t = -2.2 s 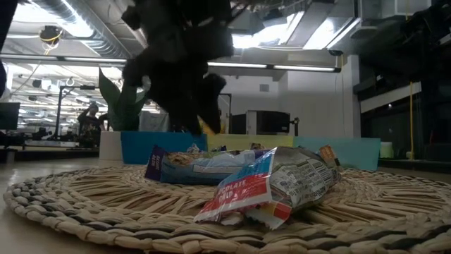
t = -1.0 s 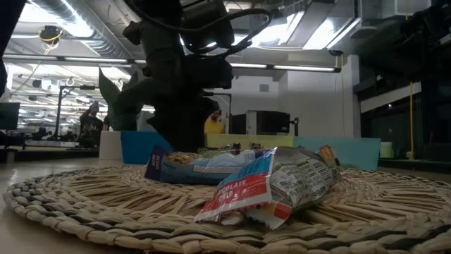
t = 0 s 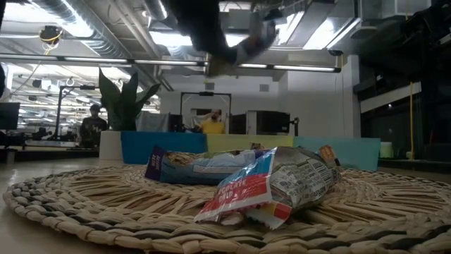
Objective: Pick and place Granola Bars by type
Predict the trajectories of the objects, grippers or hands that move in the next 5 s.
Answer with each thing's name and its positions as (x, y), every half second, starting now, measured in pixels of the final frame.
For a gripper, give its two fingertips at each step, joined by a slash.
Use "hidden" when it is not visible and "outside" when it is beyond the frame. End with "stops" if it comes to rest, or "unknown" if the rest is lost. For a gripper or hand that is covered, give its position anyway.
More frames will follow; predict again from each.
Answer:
blue and purple granola bar: (241, 49) (226, 7) (195, 6) (186, 36) (182, 67) (180, 97) (178, 127) (176, 140) (174, 149) (173, 153) hidden
robot's left gripper: (233, 63)/(233, 61) (224, 7)/(226, 4) (197, 10)/(198, 8) (181, 43)/(182, 42) (181, 74)/(182, 74) (183, 109)/(184, 109) (178, 132)/(179, 132) (177, 145)/(178, 146) (175, 150)/(175, 151) (171, 150)/(173, 151) (177, 128)/(179, 129)

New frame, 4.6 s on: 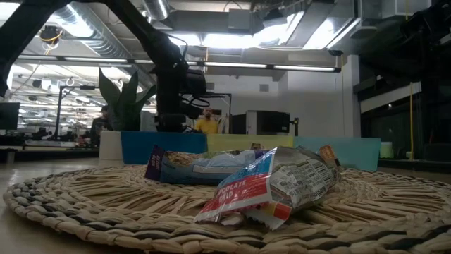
red and blue chocolate chip granola bar: (269, 187) (269, 187) (269, 187) (269, 187) (269, 187) (269, 187) (269, 187) (269, 187) (269, 187) (278, 188) (299, 192)
robot's left gripper: (169, 150)/(171, 151) (180, 119)/(181, 120) (193, 63)/(193, 60) outside outside outside (227, 73)/(224, 60) (220, 94)/(216, 72) (218, 156)/(216, 146) (215, 188)/(221, 186) (216, 189)/(221, 188)

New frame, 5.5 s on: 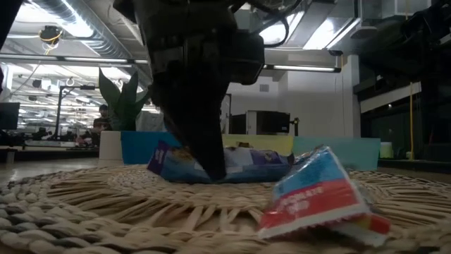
blue and purple granola bar: (220, 164) (218, 126) (224, 86) (249, 42) (228, 22) (201, 17) (181, 48) (182, 94) (177, 120) (171, 140) (170, 147)
robot's left gripper: (213, 178)/(215, 176) (211, 144)/(211, 142) (216, 95)/(215, 91) (252, 47)/(253, 44) (237, 28)/(238, 27) (201, 14)/(201, 14) (182, 53)/(183, 53) (181, 97)/(181, 97) (178, 123)/(178, 123) (172, 142)/(172, 142) (170, 146)/(171, 146)

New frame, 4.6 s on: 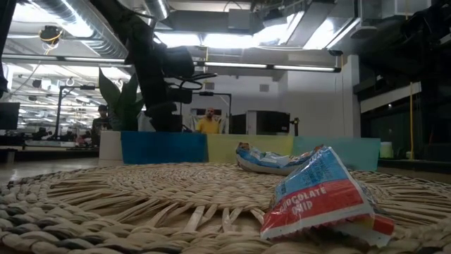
blue and purple granola bar: (170, 143) (169, 148) (169, 152) (169, 154) (169, 155) hidden hidden hidden hidden hidden hidden
robot's left gripper: (171, 144)/(171, 144) (172, 147)/(172, 147) (172, 155)/(172, 156) (171, 163)/(171, 164) (172, 162)/(172, 163) (175, 148)/(175, 150) (183, 123)/(184, 123) (196, 89)/(197, 86) (210, 34)/(209, 28) outside outside

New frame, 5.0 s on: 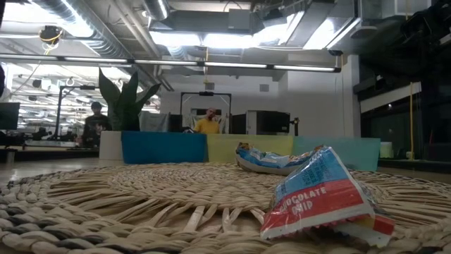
blue and white granola bar: (279, 160) (279, 160) (279, 160) (280, 162) (273, 160) (273, 150) (282, 120) (301, 69) (301, 37) (276, 17) (265, 25)
red and blue chocolate chip granola bar: (324, 198) (324, 198) (324, 198) (329, 198) (376, 200) stops
round woven placemat: (225, 202) (225, 202) (225, 202) (225, 203) (215, 206) stops
robot's left gripper: outside (273, 45)/(272, 32) (263, 119)/(260, 116) (261, 162)/(257, 163) (255, 170)/(253, 172) (255, 168)/(254, 168) (270, 130)/(269, 130) (286, 79)/(286, 78) (292, 46)/(293, 45) (281, 23)/(282, 22) (264, 30)/(265, 29)

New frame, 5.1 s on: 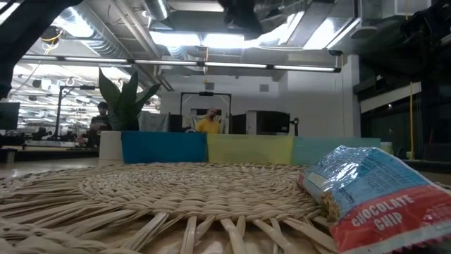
blue and white granola bar: (264, 27) (245, 44) (246, 69) (248, 101) (245, 125) (249, 136) (250, 145) (249, 150) hidden hidden hidden
robot's left gripper: (260, 33)/(261, 33) (241, 49)/(241, 48) (243, 73)/(244, 73) (242, 106)/(242, 106) (240, 128)/(240, 128) (246, 138)/(246, 138) (243, 149)/(244, 149) (243, 150)/(243, 150) (240, 148)/(241, 149) (242, 120)/(243, 120) (258, 69)/(259, 68)

